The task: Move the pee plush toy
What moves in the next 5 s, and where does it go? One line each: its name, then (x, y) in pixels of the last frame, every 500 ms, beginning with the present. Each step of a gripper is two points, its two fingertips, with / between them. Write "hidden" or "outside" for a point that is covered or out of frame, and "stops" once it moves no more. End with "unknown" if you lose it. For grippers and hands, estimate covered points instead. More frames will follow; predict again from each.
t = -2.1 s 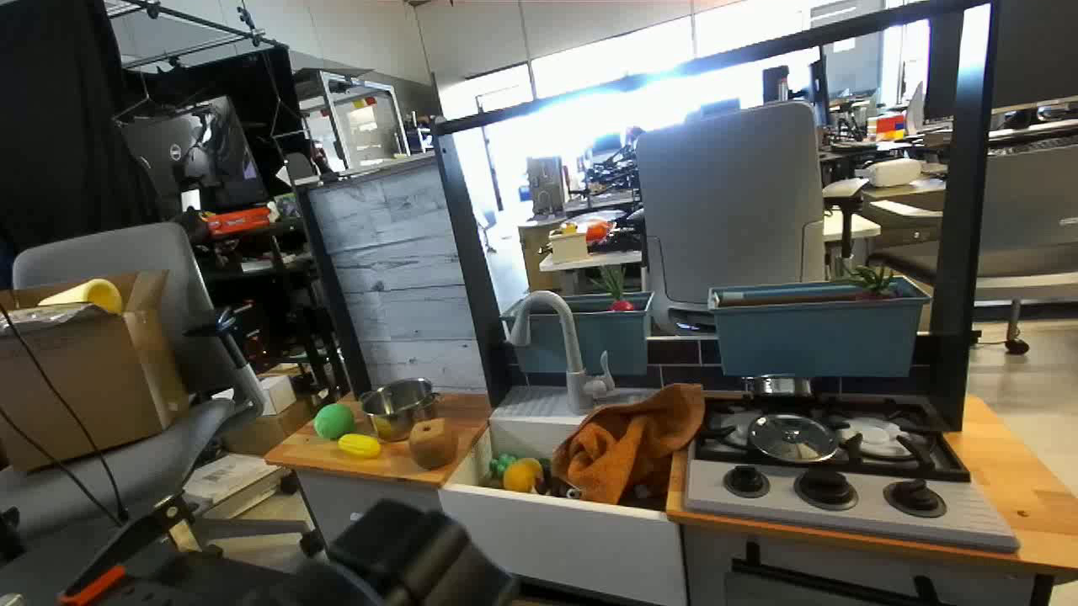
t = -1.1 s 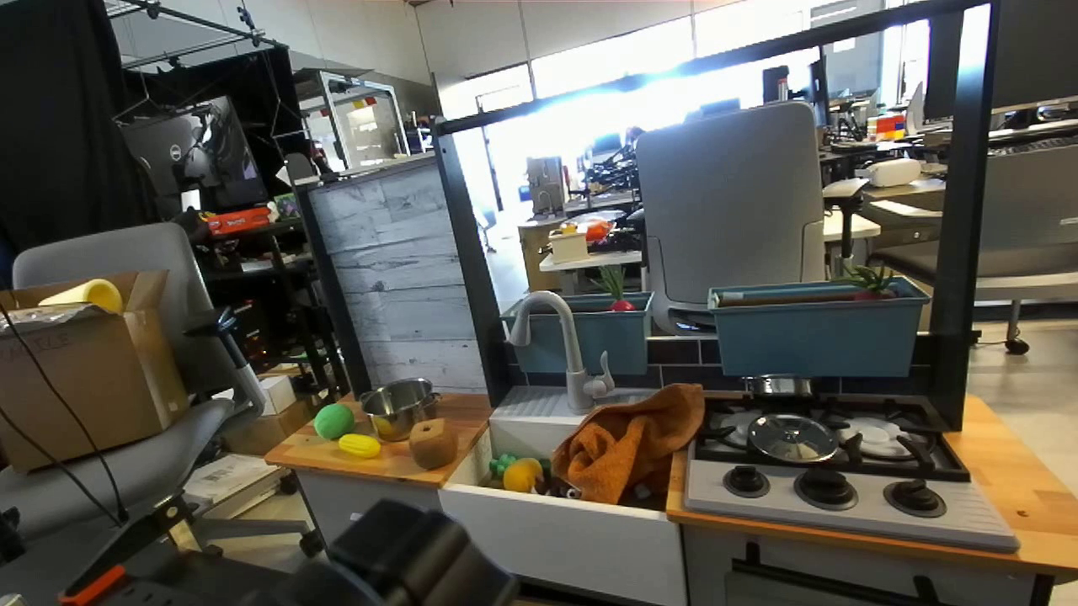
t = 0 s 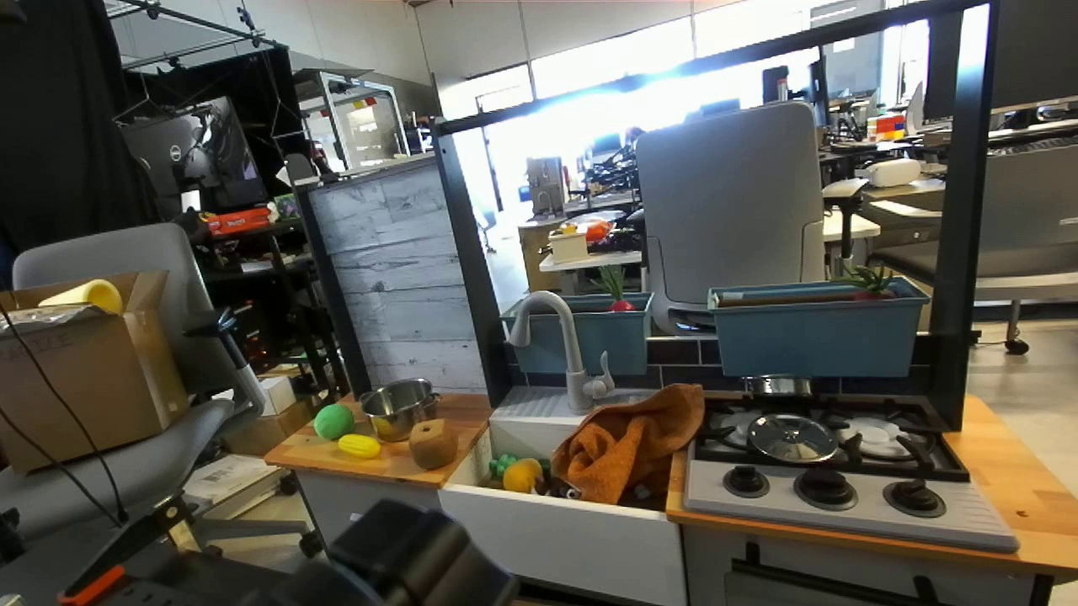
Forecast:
gripper: (2, 18)/outside (150, 185)/(71, 221) (227, 238)/(166, 269) (292, 288)/(233, 310) (297, 352)/(242, 374) (351, 366)/(304, 388) (362, 395)/(316, 418) (355, 397)/(311, 421) (359, 406)/(316, 429) (355, 417)/(337, 427) (349, 420)/(349, 420)

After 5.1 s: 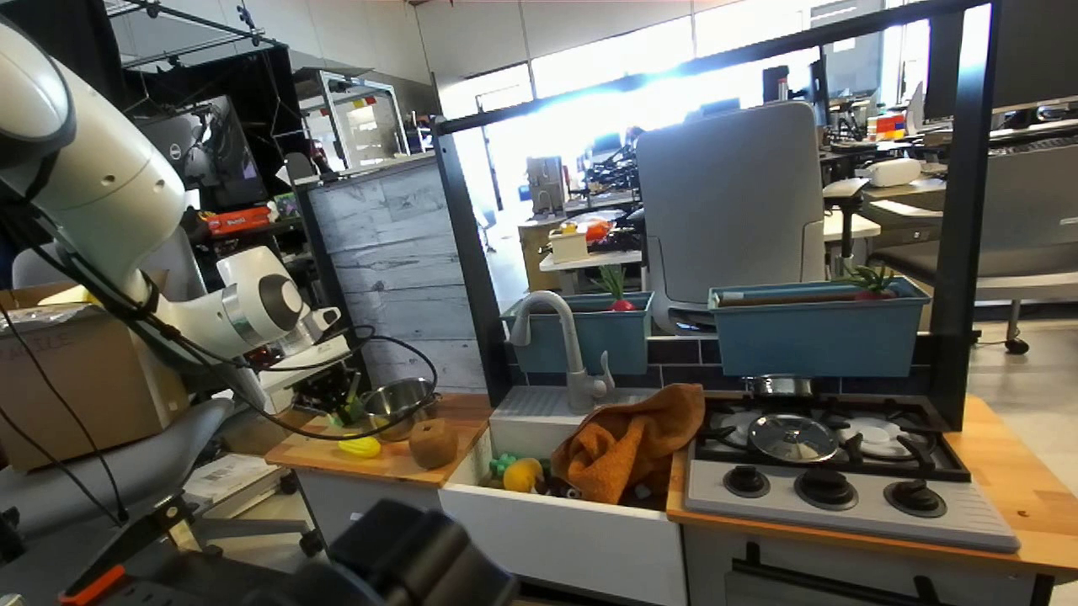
green pea plush toy: (345, 411) (344, 411) (344, 410) (345, 409) (343, 409) (346, 401) (359, 384) (390, 356) (420, 346) (441, 371) (456, 388)
gripper: (350, 420)/(349, 420) (358, 415)/(339, 425) (365, 407)/(324, 431) (366, 414)/(324, 439) (361, 401)/(326, 427) (361, 407)/(346, 419) (373, 387)/(363, 395) (402, 347)/(394, 354) (431, 345)/(423, 353) (454, 373)/(446, 380) (467, 390)/(458, 398)

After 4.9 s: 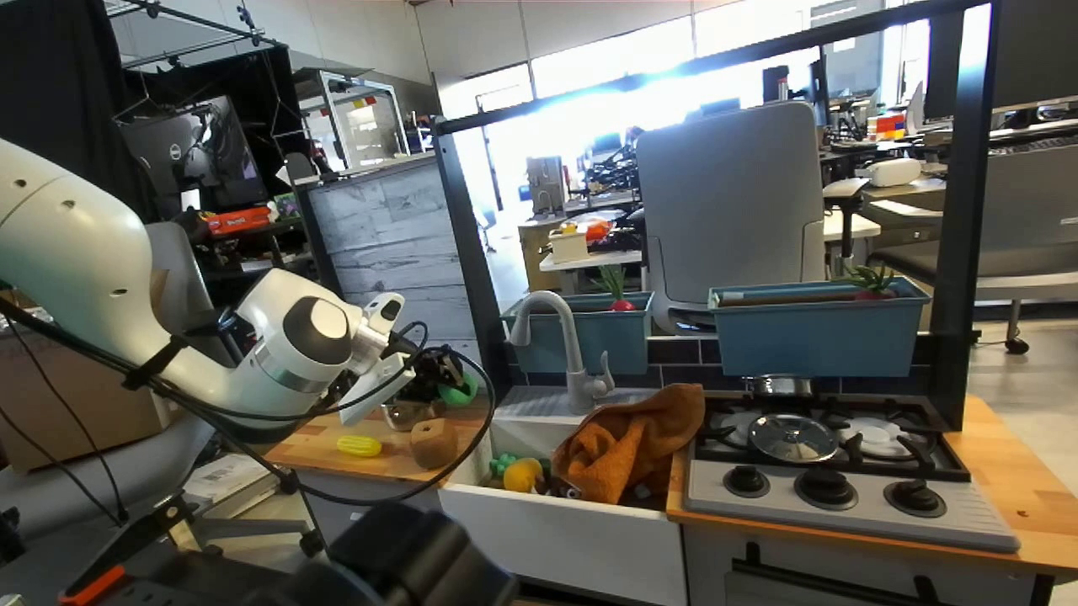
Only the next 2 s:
gripper: (467, 389)/(458, 396) (464, 392)/(454, 399) (474, 403)/(464, 408) (477, 402)/(456, 412) (478, 397)/(438, 415)

